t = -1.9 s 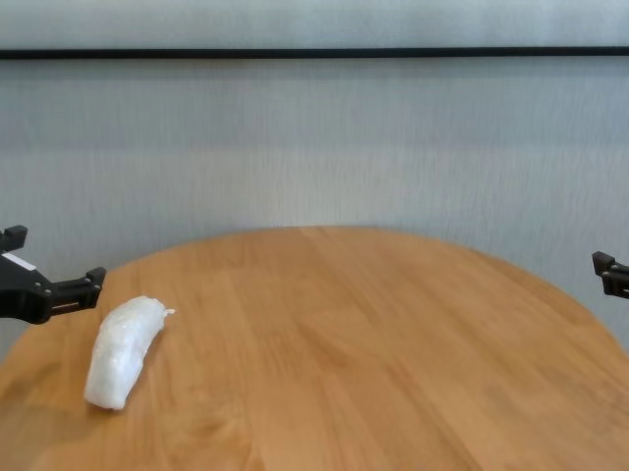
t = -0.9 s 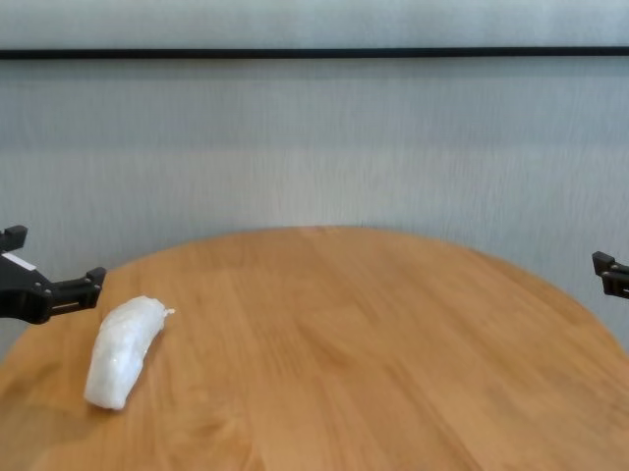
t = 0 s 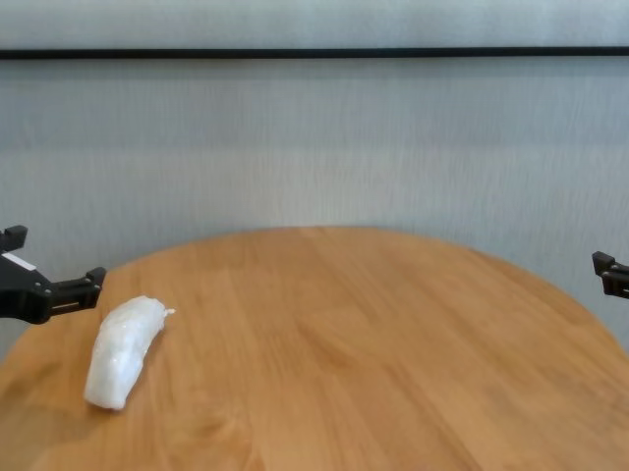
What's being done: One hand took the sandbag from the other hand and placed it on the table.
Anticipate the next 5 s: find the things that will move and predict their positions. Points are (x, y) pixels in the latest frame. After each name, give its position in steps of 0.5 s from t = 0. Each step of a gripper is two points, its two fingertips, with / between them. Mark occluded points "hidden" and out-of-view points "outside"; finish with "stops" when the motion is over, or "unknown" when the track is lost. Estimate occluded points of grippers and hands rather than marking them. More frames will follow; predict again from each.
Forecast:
robot's left gripper: (21, 215)/(95, 254) (21, 215)/(95, 254) (30, 224)/(103, 263) (47, 246)/(118, 282) (63, 275)/(134, 304) (82, 310)/(152, 335) (79, 327)/(148, 352) (76, 331)/(145, 355) (73, 336)/(142, 358) (76, 340)/(144, 362) (80, 342)/(147, 364)

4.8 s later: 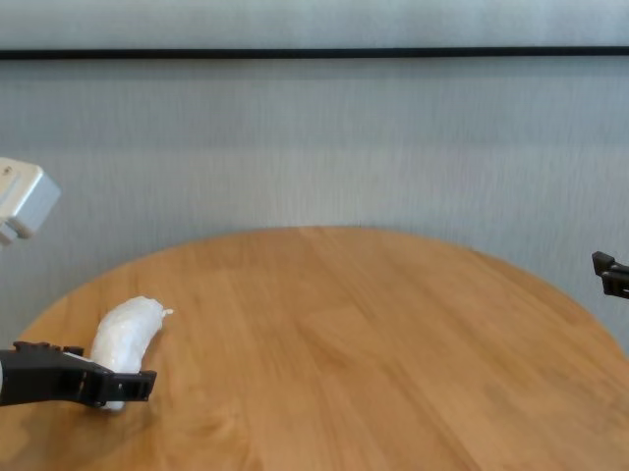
white plastic-wrapped sandbag: (124, 350) (124, 350) (124, 350) (124, 350) (125, 350) (132, 347) (140, 344) (145, 342) (148, 341) (151, 340) (188, 338)
robot's left gripper: (78, 341)/(146, 363) (83, 343)/(150, 365) (86, 346)/(152, 369) (84, 345)/(150, 368) (85, 344)/(150, 368) (90, 347)/(146, 367) (100, 350)/(136, 364) (104, 352)/(130, 362) (106, 353)/(128, 361) (115, 355)/(134, 362) (138, 349)/(156, 358)

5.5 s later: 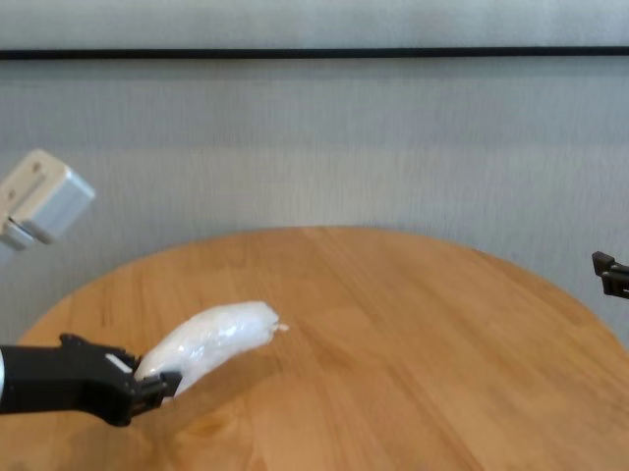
white plastic-wrapped sandbag: (204, 344) (236, 301) (273, 289) (309, 283) (341, 304) (346, 332) stops
robot's left gripper: (160, 338)/(176, 350) (188, 306)/(201, 321) (220, 282)/(229, 300) (250, 280)/(256, 300) (275, 297)/(281, 320) (283, 319)/(289, 343) stops
robot's right gripper: (591, 257)/outside (591, 257)/outside (591, 257)/outside (591, 257)/outside (591, 257)/outside (591, 257)/outside (591, 257)/outside (591, 257)/outside (588, 251)/outside (585, 233)/outside (585, 235)/outside

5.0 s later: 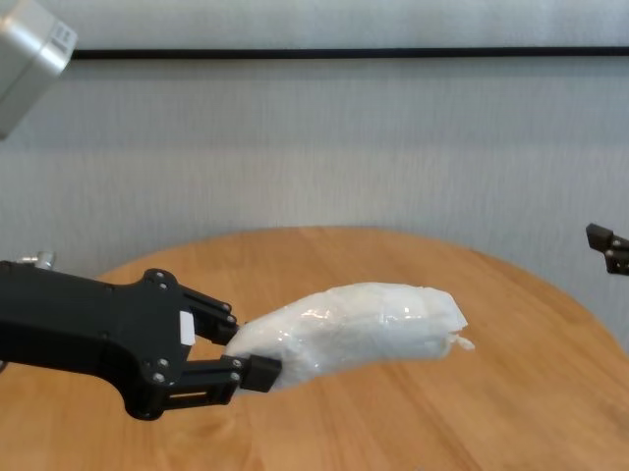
robot's right gripper: (585, 235)/outside (591, 262)/outside (597, 282)/outside (599, 334)/outside (574, 379)/(607, 243) (533, 383)/(570, 243) (503, 406)/(534, 268) (473, 418)/(500, 284) (442, 416)/(467, 286) (416, 413)/(441, 285) (390, 414)/(413, 292)

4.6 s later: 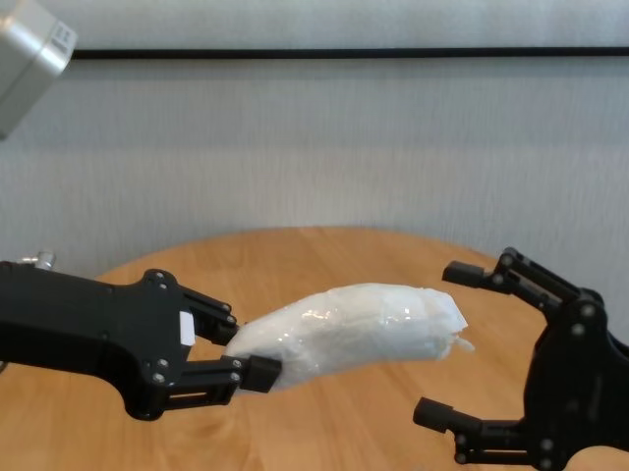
robot's right gripper: (411, 414)/(436, 287) (385, 413)/(408, 291) (366, 399)/(387, 282) (363, 384)/(387, 269) (362, 374)/(388, 258) (362, 374)/(388, 259) (363, 367)/(385, 269) (366, 353)/(381, 285) stops

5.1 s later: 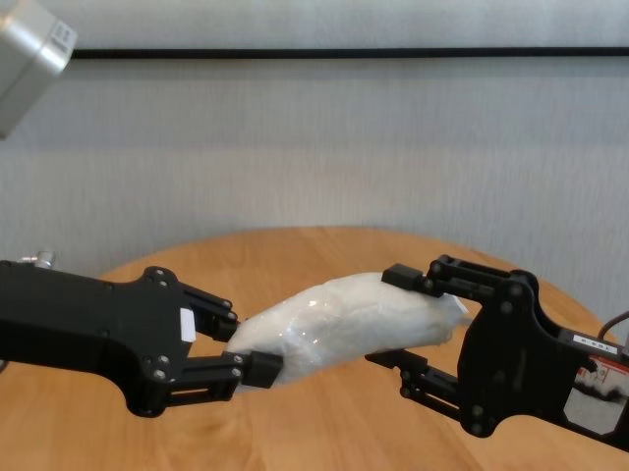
robot's left gripper: (282, 319)/(288, 343) (282, 319)/(288, 343) (282, 319)/(288, 343) (282, 319)/(288, 343) (283, 315)/(291, 348) (281, 303)/(296, 364) (277, 294)/(297, 375) (276, 289)/(297, 374) (244, 272)/(267, 356) (147, 239)/(180, 319) (107, 257)/(158, 322)

